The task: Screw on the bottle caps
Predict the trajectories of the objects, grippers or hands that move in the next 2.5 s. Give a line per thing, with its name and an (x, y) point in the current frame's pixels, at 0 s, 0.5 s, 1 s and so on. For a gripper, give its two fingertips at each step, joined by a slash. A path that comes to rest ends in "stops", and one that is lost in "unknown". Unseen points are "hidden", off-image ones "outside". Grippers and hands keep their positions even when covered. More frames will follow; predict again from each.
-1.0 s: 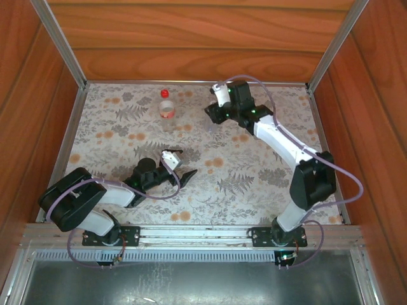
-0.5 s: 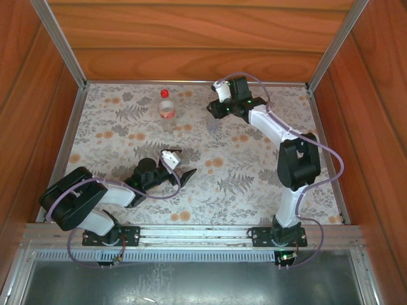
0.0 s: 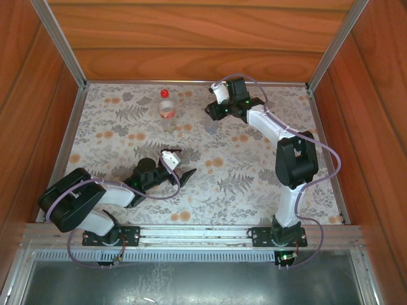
robot's left gripper: (182, 151)/(196, 169) (171, 141)/(188, 158) (126, 128)/(150, 135) (107, 137)/(130, 137) (105, 135)/(127, 134) (105, 135)/(127, 134)
robot's right gripper: (206, 111)/(216, 105) (206, 109)/(223, 100) (243, 121)/(266, 116) (260, 139)/(282, 140) (260, 134)/(282, 135) (260, 134)/(282, 135)

